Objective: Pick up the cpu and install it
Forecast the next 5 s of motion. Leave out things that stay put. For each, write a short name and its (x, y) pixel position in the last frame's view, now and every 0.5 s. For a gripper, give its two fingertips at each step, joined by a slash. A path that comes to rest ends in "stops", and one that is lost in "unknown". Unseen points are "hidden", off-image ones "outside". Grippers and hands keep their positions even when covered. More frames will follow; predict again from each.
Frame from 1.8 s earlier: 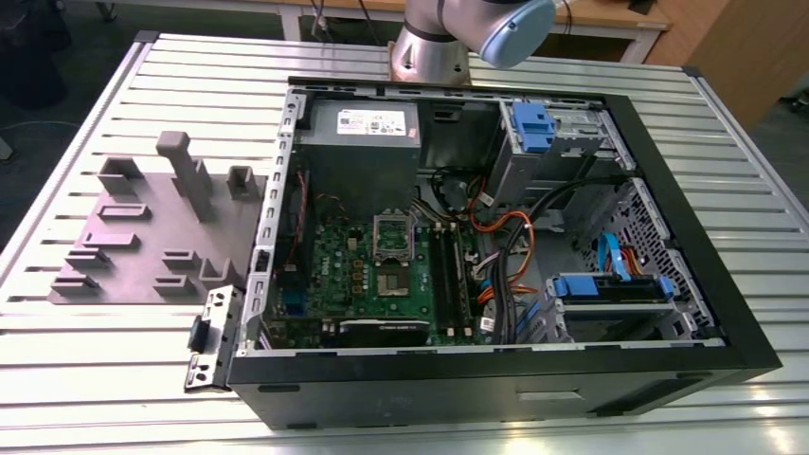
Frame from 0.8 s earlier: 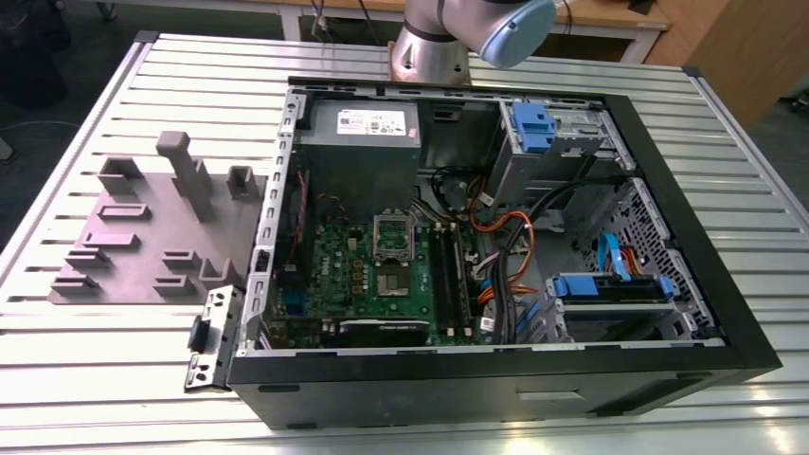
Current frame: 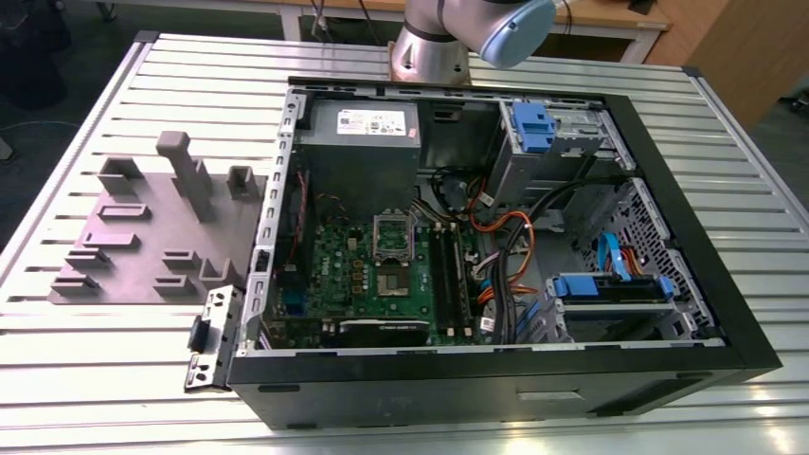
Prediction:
gripper: (17, 35)/outside (18, 35)/outside (19, 35)/outside (20, 35)/outside (20, 35)/outside (19, 36)/outside (14, 41)/outside (20, 42)/outside (20, 45)/outside (15, 51)/outside (17, 52)/outside

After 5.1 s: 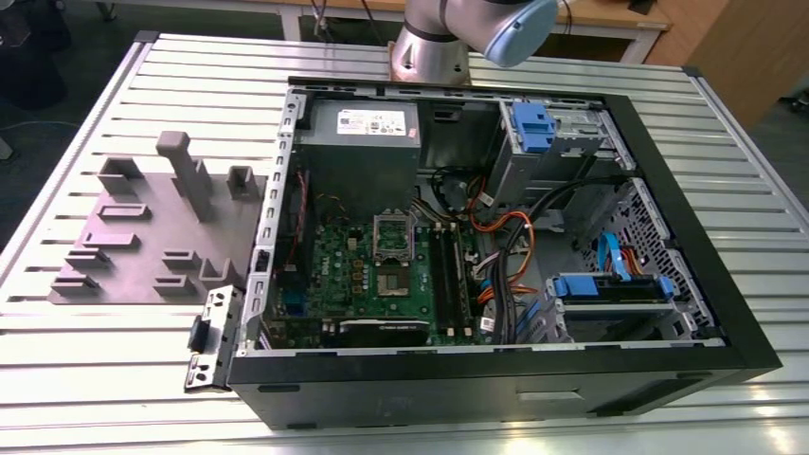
gripper: (18, 52)/outside (21, 52)/outside (22, 52)/outside (24, 52)/outside (32, 52)/outside stops

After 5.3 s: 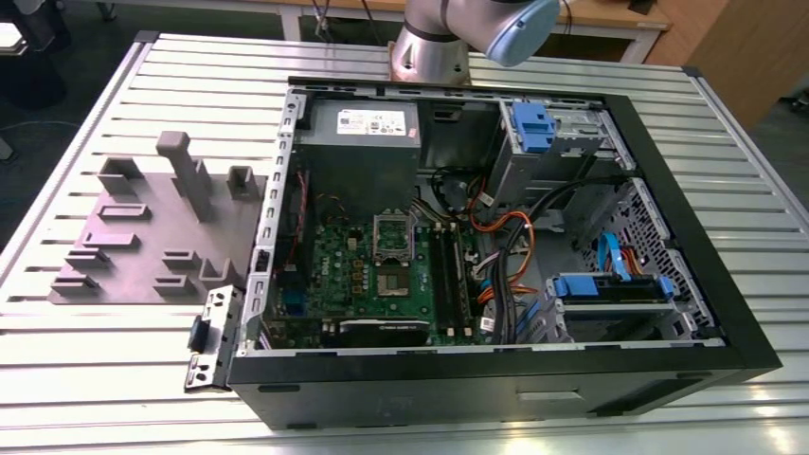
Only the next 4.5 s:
gripper: (44, 56)/outside (52, 56)/outside (57, 56)/outside (57, 56)/outside (56, 58)/outside (53, 61)/outside (62, 62)/(4, 59) stops

